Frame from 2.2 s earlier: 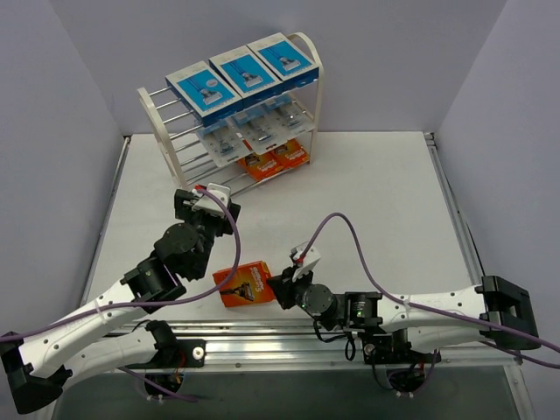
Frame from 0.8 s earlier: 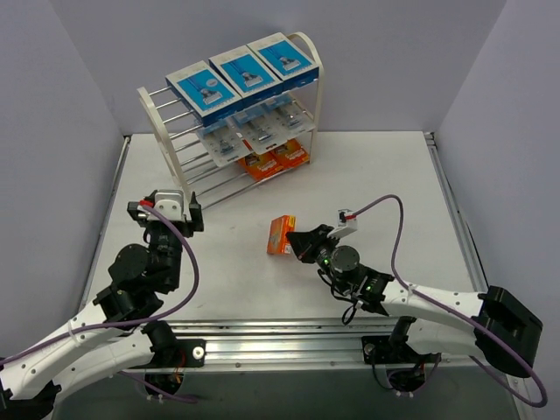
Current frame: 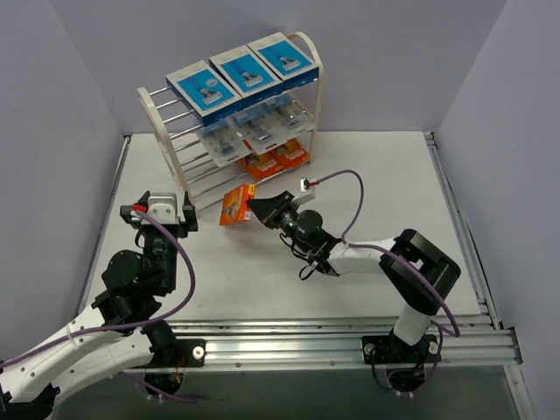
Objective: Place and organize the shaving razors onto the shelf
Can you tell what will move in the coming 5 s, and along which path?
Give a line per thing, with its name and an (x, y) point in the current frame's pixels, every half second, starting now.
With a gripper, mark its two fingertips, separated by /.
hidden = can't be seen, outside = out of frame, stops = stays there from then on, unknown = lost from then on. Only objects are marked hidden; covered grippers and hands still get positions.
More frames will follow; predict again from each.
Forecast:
orange razor box: (237, 205) (231, 207) (232, 203) (233, 199) (241, 202) (241, 201) (236, 198) (231, 196) (226, 190) (225, 184) (226, 181)
robot's left gripper: (150, 192)/(187, 192) (148, 192)/(186, 192) (149, 192)/(186, 192) (150, 192)/(187, 192) (152, 191)/(190, 192) (154, 191)/(191, 192) (157, 192)/(194, 193) (160, 192)/(197, 194) (162, 193)/(199, 196) stops
robot's right gripper: (248, 200)/(248, 200) (241, 198)/(241, 198) (239, 194)/(239, 194) (252, 192)/(252, 192) (267, 207)/(267, 207) (267, 213)/(267, 213) (260, 211)/(260, 211) (254, 210)/(254, 210) (247, 201)/(247, 201) (244, 195)/(244, 195) (244, 193)/(244, 193)

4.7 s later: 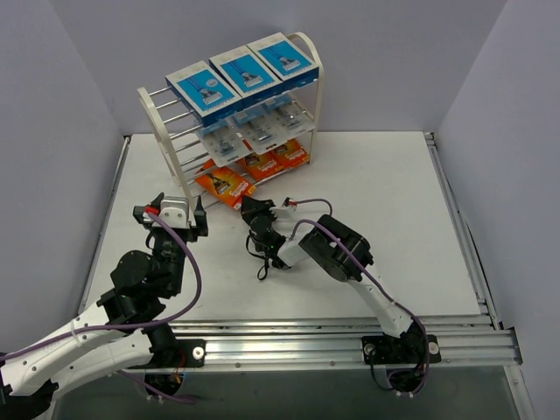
robot's left gripper: (164, 193)/(201, 196) (166, 194)/(202, 197) (167, 193)/(204, 197) (170, 194)/(206, 198) (171, 194)/(206, 198) (171, 194)/(207, 198) (169, 194)/(205, 199) (169, 194)/(206, 198) (169, 197)/(209, 204) (168, 211)/(205, 218) (153, 213)/(191, 217)
robot's right gripper: (244, 195)/(244, 195) (244, 192)/(244, 192) (244, 188)/(244, 188) (243, 187)/(243, 187) (241, 183)/(243, 188) (240, 184)/(248, 195) (256, 185)/(270, 198) (297, 153)/(326, 158) (340, 172)/(375, 171) (326, 187)/(358, 183) (354, 185)/(385, 190)

